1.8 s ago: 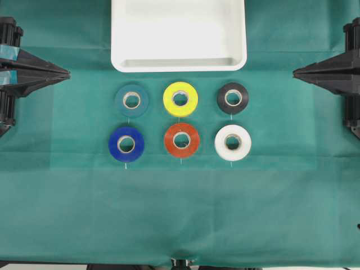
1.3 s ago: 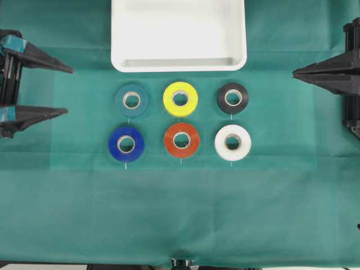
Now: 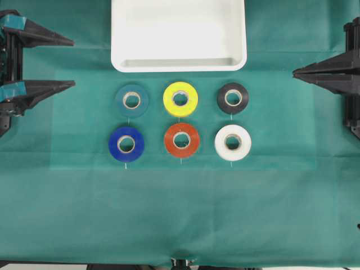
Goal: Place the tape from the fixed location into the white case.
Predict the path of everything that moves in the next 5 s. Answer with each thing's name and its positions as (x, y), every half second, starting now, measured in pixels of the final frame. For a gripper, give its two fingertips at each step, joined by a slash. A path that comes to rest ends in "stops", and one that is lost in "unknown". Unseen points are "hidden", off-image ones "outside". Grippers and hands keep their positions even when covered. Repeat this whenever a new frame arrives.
robot's left gripper: (74, 40)/(74, 91) (75, 40)/(75, 91) (95, 42)/(95, 93) (125, 38)/(127, 89) (132, 36)/(134, 87) (131, 40)/(133, 89) (118, 52)/(126, 96) (117, 53)/(126, 98) (118, 53)/(127, 97) (118, 53)/(128, 97) (123, 66)/(134, 108)

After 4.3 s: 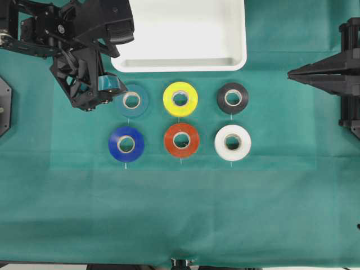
robot's left gripper: (118, 53)/(127, 97) (121, 59)/(131, 102) (122, 74)/(133, 114) (126, 83)/(137, 120) (130, 90)/(140, 125) (130, 93)/(140, 127) (132, 95)/(142, 129) (134, 96)/(143, 130) (138, 106)/(140, 113) (137, 106)/(140, 113) (135, 106)/(137, 114)

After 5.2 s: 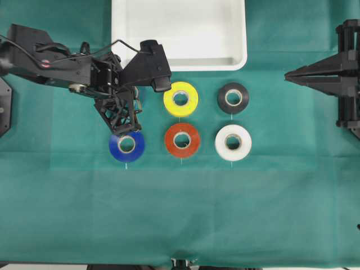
teal tape roll: (130, 94) (122, 81) (113, 68) (110, 66) (109, 62) (107, 40) (101, 10) (118, 1) hidden hidden hidden
robot's left gripper: (134, 103)/(136, 111) (128, 93)/(130, 102) (117, 80)/(119, 90) (114, 78)/(116, 88) (114, 78)/(116, 88) (114, 60)/(117, 70) (107, 14)/(111, 24) (116, 11)/(120, 21) outside/(169, 6) outside outside/(184, 1)

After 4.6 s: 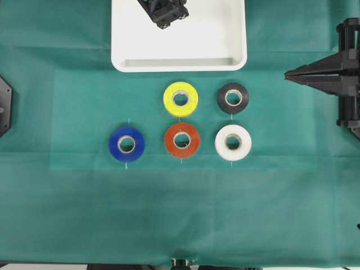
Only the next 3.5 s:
teal tape roll: hidden hidden hidden (170, 16) (170, 21) (169, 20) (169, 21) (169, 24)
robot's left gripper: outside outside/(183, 1) (176, 3)/(179, 12) (180, 29)/(182, 37) (178, 33)/(181, 40) (175, 31)/(178, 38) (175, 27)/(181, 42) (173, 23)/(184, 51)

